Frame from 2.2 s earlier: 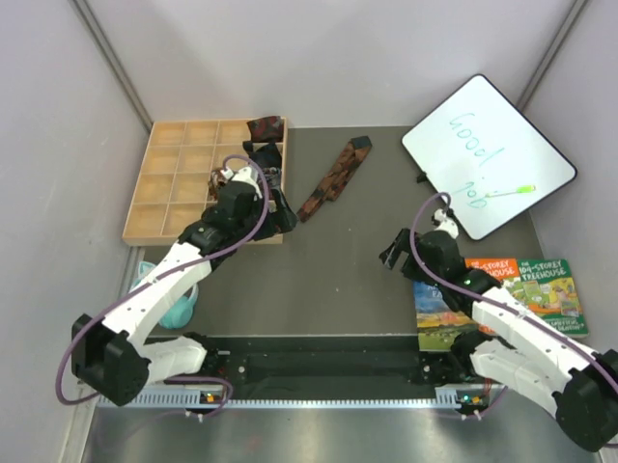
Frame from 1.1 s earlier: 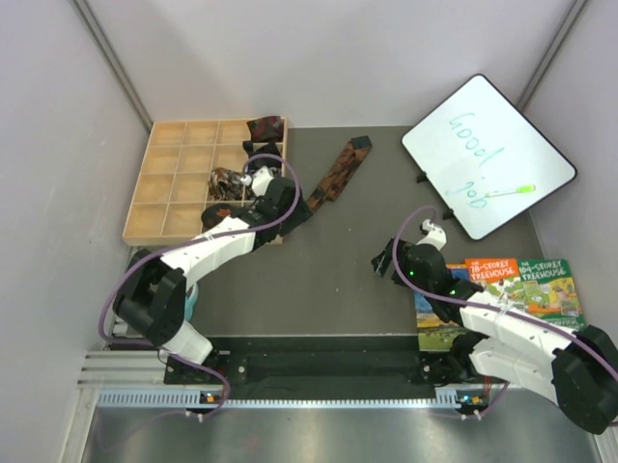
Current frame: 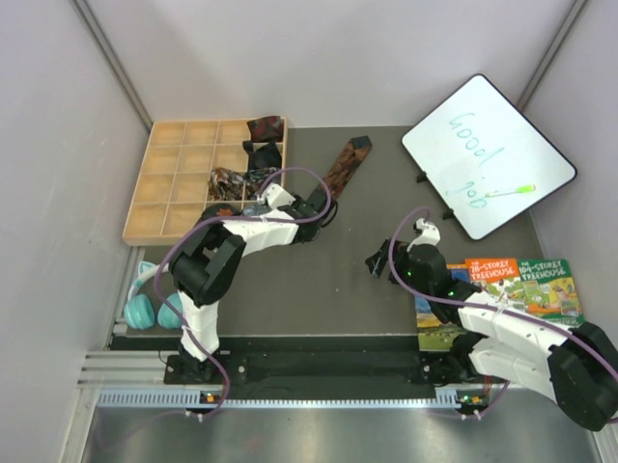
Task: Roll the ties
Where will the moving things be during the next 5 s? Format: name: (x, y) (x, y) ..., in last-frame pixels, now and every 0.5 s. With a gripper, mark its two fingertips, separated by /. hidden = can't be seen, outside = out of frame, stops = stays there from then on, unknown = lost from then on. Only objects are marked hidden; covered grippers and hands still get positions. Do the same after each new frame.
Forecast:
brown patterned tie: (336, 177) (336, 177) (336, 177) (336, 179) (335, 188) (327, 202) (318, 211) (313, 216) stops
left gripper: (324, 197)/(317, 208) (324, 196)/(318, 205) (322, 194)/(317, 200) (320, 199)/(316, 204) (311, 231)/(308, 236) (278, 263)/(276, 268) (249, 285)/(249, 291) (237, 302)/(236, 308) (245, 307)/(243, 314) (258, 303)/(252, 312) (267, 298)/(253, 310)
right gripper: (366, 261)/(377, 277) (365, 262)/(377, 278) (365, 262)/(377, 278) (365, 262)/(377, 278) (366, 263)/(377, 278) (366, 266)/(377, 280) (360, 265)/(371, 275) (333, 268)/(342, 279) (283, 283)/(289, 294) (262, 295)/(271, 300) (275, 288)/(281, 294)

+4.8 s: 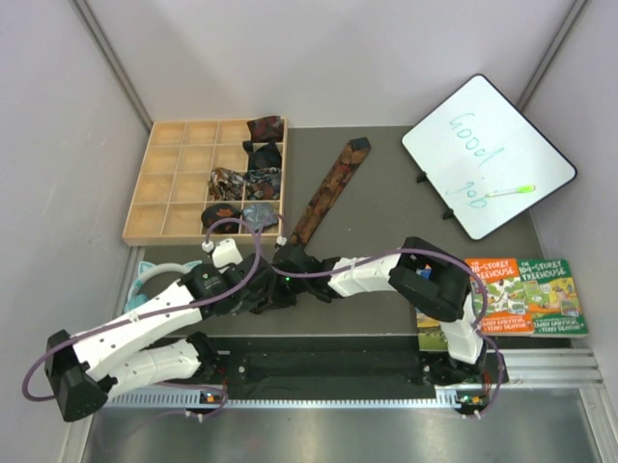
left gripper: (266, 301)/(255, 312) (268, 294)/(251, 309) (287, 288)/(268, 293) (290, 283)/(271, 287) (292, 272)/(274, 277) (281, 270)/(265, 286) (266, 287)/(255, 303) (254, 301)/(247, 318) (261, 299)/(254, 312) (264, 299)/(259, 309) (265, 301)/(261, 309)
right gripper: (259, 305)/(267, 309) (293, 267)/(298, 277) (352, 287)/(358, 295) (361, 300)/(368, 310) (354, 298)/(363, 308) (321, 289)/(332, 297) (290, 286)/(301, 291) (264, 283)/(274, 286) (267, 288)/(276, 290) stops

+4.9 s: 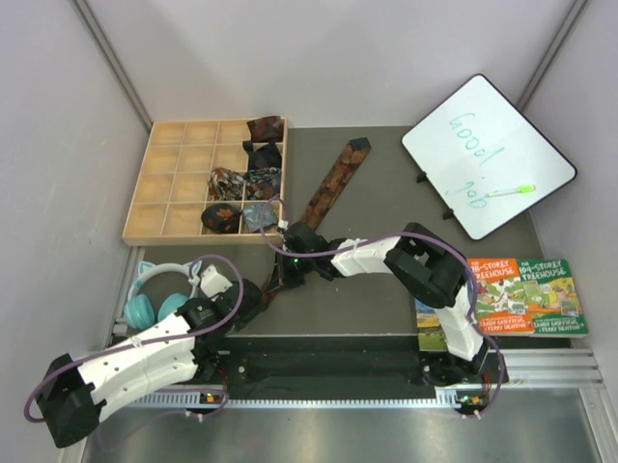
brown patterned tie: (311, 219) (311, 219) (311, 221) (312, 222) (309, 230) (307, 233) stops
left gripper: (265, 301)/(261, 309) (265, 303)/(261, 310) (265, 306)/(262, 312) (266, 309)/(262, 315) (262, 316)/(258, 322) (260, 315)/(255, 322) (259, 313)/(253, 321) (258, 313)/(252, 320) (261, 308)/(254, 317) stops
right gripper: (267, 289)/(276, 291) (267, 290)/(276, 292) (277, 281)/(287, 283) (287, 271)/(298, 273) (320, 267)/(332, 271) (300, 280)/(313, 283) (277, 294)/(290, 297) (266, 308)/(277, 311) (264, 299)/(275, 302) (261, 302)/(273, 305) (262, 305)/(273, 308)

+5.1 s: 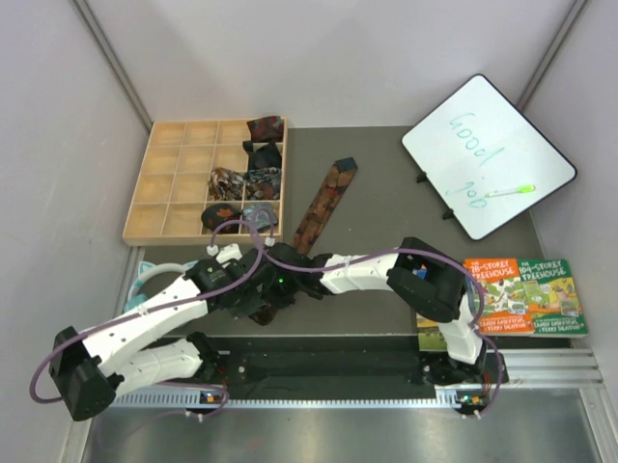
left gripper: (264, 305)/(255, 313) (265, 302)/(246, 308) (270, 295)/(250, 301) (270, 292)/(247, 298) (265, 299)/(243, 306) (265, 301)/(243, 307) (271, 297)/(247, 304) (278, 288)/(253, 296) (283, 277)/(252, 287) (287, 269)/(244, 285) (261, 265)/(220, 286)
right gripper: (263, 305)/(273, 309) (267, 306)/(276, 311) (281, 291)/(291, 296) (292, 301)/(301, 301) (273, 317)/(282, 317) (280, 314)/(288, 315) (311, 315)/(319, 315) (339, 315)/(347, 315) (338, 313)/(346, 315) (335, 312)/(343, 314) (286, 284)/(303, 285)

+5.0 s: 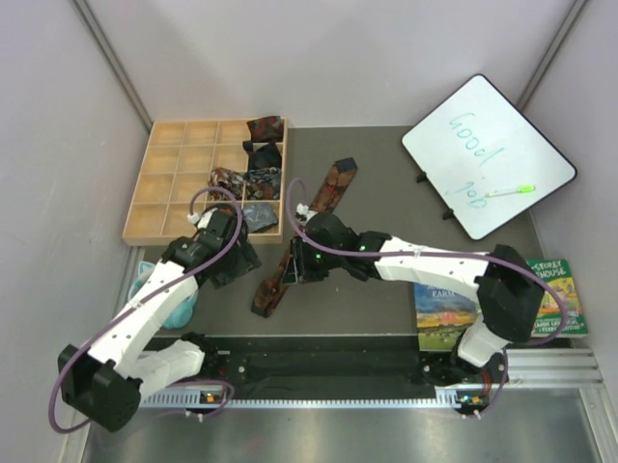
left gripper: (259, 264)/(218, 287) (250, 275)/(213, 299) (251, 283)/(212, 307) (252, 291)/(214, 315) (253, 297)/(221, 318) (254, 286)/(235, 299) (262, 296)/(249, 305) (265, 301)/(257, 308) (265, 303)/(258, 309) (265, 300)/(253, 310) (267, 296)/(242, 312)
right gripper: (282, 282)/(299, 283) (264, 281)/(280, 280) (266, 288)/(282, 286) (269, 291)/(283, 287) (272, 288)/(284, 285) (273, 291)/(285, 287) (275, 292)/(286, 288) (276, 292)/(287, 288) (275, 292)/(285, 288) (276, 292)/(287, 289) (284, 296)/(294, 292)

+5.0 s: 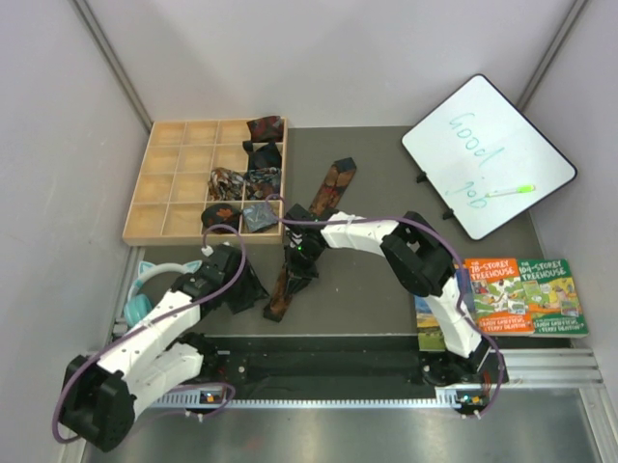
brown patterned tie: (305, 237) (305, 237) (305, 237) (305, 237) (305, 237) (304, 238) (303, 245) (300, 250) (297, 250) stops
left gripper: (267, 295)/(241, 313) (269, 299)/(245, 318) (271, 303)/(248, 324) (272, 306)/(251, 330) (270, 308)/(256, 324) (267, 309)/(261, 317) (263, 315)/(258, 320) (258, 315)/(254, 321) (255, 311)/(250, 318) (253, 307)/(246, 314) (256, 300)/(241, 311)
right gripper: (285, 296)/(295, 292) (285, 296)/(294, 292) (284, 295)/(294, 291) (284, 294)/(294, 290) (283, 293)/(294, 290) (280, 287)/(295, 288) (283, 279)/(297, 276) (267, 301)/(282, 298) (263, 306)/(277, 303) (260, 311)/(271, 308) (260, 309)/(269, 306)

